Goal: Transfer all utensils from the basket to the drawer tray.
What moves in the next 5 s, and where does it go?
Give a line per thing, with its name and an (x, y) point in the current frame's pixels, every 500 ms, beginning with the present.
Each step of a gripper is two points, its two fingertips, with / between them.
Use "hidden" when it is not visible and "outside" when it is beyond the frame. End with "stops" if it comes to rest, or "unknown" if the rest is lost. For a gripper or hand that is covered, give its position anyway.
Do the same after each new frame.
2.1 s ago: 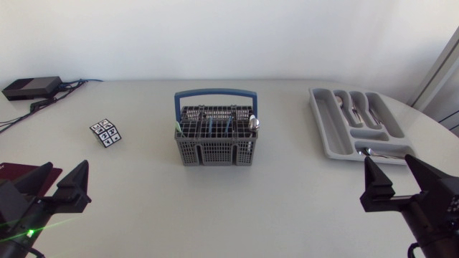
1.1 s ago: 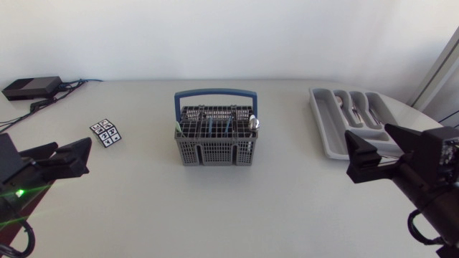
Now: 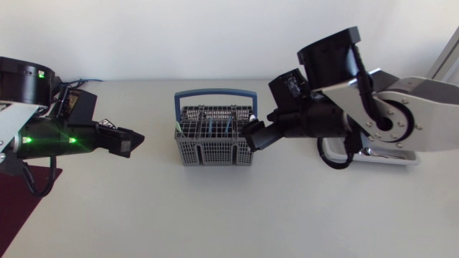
blue straw: (226, 134) (226, 134) hidden hidden (236, 107) (278, 84) (332, 89) (351, 106) (357, 111) (354, 111) (342, 120)
blue straw: (210, 135) (210, 135) (210, 135) (210, 135) (210, 135) (210, 135) (210, 135) (210, 135) (210, 134) (208, 128) (203, 114)
robot's left gripper: (117, 131)/(146, 139) (137, 117)/(164, 130) (162, 122)/(187, 137) (169, 121)/(194, 136) (174, 123)/(198, 140) (184, 121)/(206, 140) (194, 119)/(214, 139) (204, 114)/(218, 128) (210, 116)/(215, 120) (212, 111)/(213, 111) (207, 97)/(207, 98)
robot's right gripper: (240, 134)/(269, 120) (225, 129)/(244, 118) (225, 127)/(231, 123) (224, 122)/(224, 122) (229, 94)/(230, 94) (282, 73)/(283, 73) (341, 77)/(342, 77) (356, 100)/(357, 99) (361, 104)/(361, 104) (357, 97)/(358, 97) (341, 107)/(342, 107)

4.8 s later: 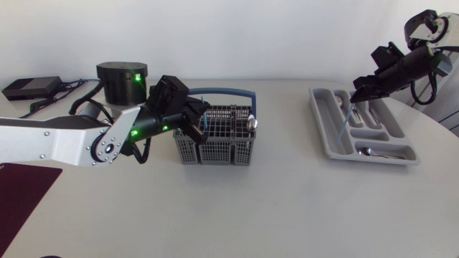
blue straw: (346, 120) (335, 119) (331, 131) (331, 135) stops
blue straw: (205, 120) (199, 105) (200, 110) (204, 119) (209, 121) (213, 122) (215, 122) (212, 124) (213, 125) (251, 119) (299, 111)
robot's left gripper: (210, 103)/(210, 103) (202, 91)/(203, 91) (200, 89)/(201, 89) (204, 98)/(204, 98) (210, 105)/(210, 105) (214, 98)/(214, 98) (214, 99)/(214, 99) (210, 99)/(210, 99) (209, 101)/(210, 101) (187, 72)/(199, 66) (158, 59)/(175, 56)
robot's right gripper: (350, 103)/(351, 103) (333, 108)/(334, 108) (325, 114)/(331, 115) (322, 106)/(341, 104) (280, 113)/(298, 105) (234, 135)/(248, 123) (210, 145)/(221, 135) (209, 147)/(217, 138) (216, 144)/(217, 144) (227, 153)/(228, 152) (304, 117)/(305, 117)

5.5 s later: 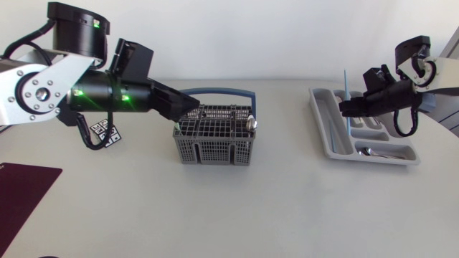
blue straw: (347, 103) (345, 130) (337, 135) stops
light green plastic spoon: (181, 134) hidden hidden (181, 134) (181, 134) hidden hidden hidden hidden (181, 122) (187, 102)
robot's left gripper: (180, 93)/(201, 103) (177, 109)/(197, 122) (173, 110)/(193, 123) (163, 109)/(184, 121) (148, 116)/(165, 127) (143, 119)/(159, 130) (145, 125)/(160, 136) (146, 128)/(160, 139) (146, 129)/(160, 139) (146, 130)/(160, 141) (149, 129)/(163, 142)
robot's right gripper: (342, 116)/(343, 116) (341, 139)/(343, 139) (327, 133)/(344, 132) (265, 118)/(287, 109) (200, 125)/(224, 113) (175, 129)/(197, 117) (171, 129)/(186, 121) (173, 126)/(177, 124) (173, 124)/(174, 123) (169, 109)/(170, 108) (173, 82)/(175, 82)

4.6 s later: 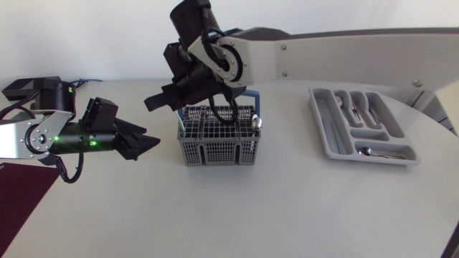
light green plastic spoon: (181, 122) (189, 97) (295, 90) (355, 117) (401, 140) (393, 147) (385, 154) stops
robot's left gripper: (147, 129)/(161, 141) (150, 131)/(164, 144) (173, 131)/(188, 147) (203, 120)/(220, 135) (223, 123)/(242, 138) (236, 123)/(254, 138) (245, 115)/(264, 129) (253, 118)/(270, 132) (259, 121)/(271, 129) (260, 123)/(264, 126) (260, 121)/(262, 122)
robot's right gripper: (169, 103)/(169, 103) (181, 78)/(182, 78) (293, 73)/(294, 73) (378, 113)/(379, 113) (393, 128)/(394, 128) (376, 145)/(387, 141) (362, 134)/(392, 124) (349, 136)/(379, 126) (337, 141)/(366, 130) (316, 139)/(343, 126) (312, 140)/(339, 126)

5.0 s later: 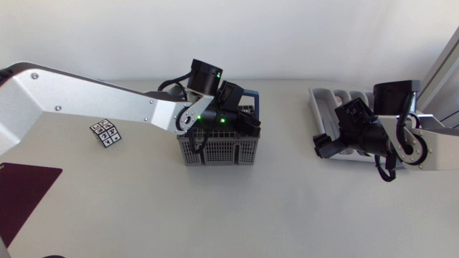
metal spoon: hidden (252, 134) (252, 134) (252, 134) (252, 134) hidden hidden hidden hidden (253, 115) (253, 110)
robot's left gripper: (260, 121)/(262, 122) (261, 108)/(263, 109) (249, 120)/(256, 122) (246, 120)/(256, 123) (252, 118)/(263, 122) (251, 123)/(262, 127) (254, 128)/(262, 131) (258, 130)/(259, 131) (259, 128)/(259, 128) (258, 105)/(258, 105) (255, 86)/(255, 87)
robot's right gripper: (312, 140)/(339, 126) (307, 140)/(333, 126) (304, 146)/(330, 131) (298, 147)/(323, 132) (294, 149)/(319, 132) (278, 152)/(302, 134) (272, 155)/(295, 135) (271, 156)/(294, 136) (271, 156)/(295, 136) (273, 154)/(297, 134) (274, 150)/(299, 126)

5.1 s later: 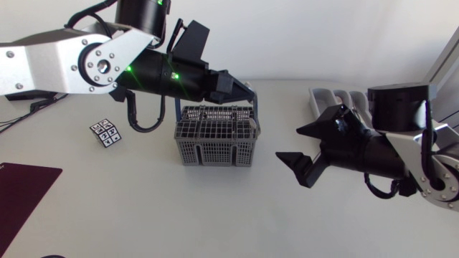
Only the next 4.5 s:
metal spoon: (253, 109) (260, 130) (268, 151) (274, 168) (278, 166) (298, 158) (343, 147) (381, 143) (381, 148) (374, 152)
robot's left gripper: (255, 95)/(255, 95) (260, 133)/(260, 133) (271, 157)/(271, 157) (273, 160)/(273, 160) (272, 159)/(273, 160) (257, 127)/(268, 139) (243, 105)/(262, 115) (244, 111)/(264, 122) (245, 113)/(265, 124) (245, 115)/(264, 127)
robot's right gripper: (275, 156)/(297, 132) (272, 179)/(283, 150) (263, 184)/(269, 161) (263, 184)/(265, 177) (266, 182)/(266, 182) (289, 172)/(289, 172) (342, 152)/(342, 152) (380, 151)/(380, 151) (385, 153)/(385, 153) (389, 153)/(402, 135)

